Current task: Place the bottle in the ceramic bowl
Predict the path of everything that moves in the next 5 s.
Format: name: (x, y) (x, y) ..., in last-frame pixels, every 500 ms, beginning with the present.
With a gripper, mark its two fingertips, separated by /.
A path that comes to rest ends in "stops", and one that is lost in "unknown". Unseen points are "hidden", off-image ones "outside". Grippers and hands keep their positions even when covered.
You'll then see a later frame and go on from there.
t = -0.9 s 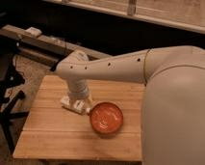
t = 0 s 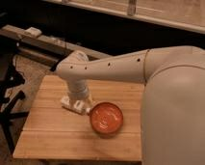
robot's right gripper: (73, 109)/(93, 106) (73, 109)/(93, 106) (73, 109)/(93, 106) (73, 109)/(93, 106) (72, 108)/(92, 105) (66, 107)/(83, 100) (69, 106)/(83, 98) (68, 107)/(82, 98) (68, 110)/(81, 101) (70, 111)/(78, 105) (74, 103)/(75, 103)

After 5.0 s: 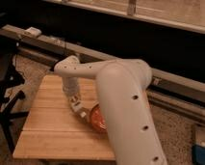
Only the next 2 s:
clear bottle with white label and cap: (75, 105) (82, 99) (91, 100) (96, 104) (101, 109)
robot's right gripper: (74, 103)/(75, 103) (81, 99)/(82, 98) (90, 99)/(91, 99) (91, 103)/(99, 102) (90, 109)/(109, 106)

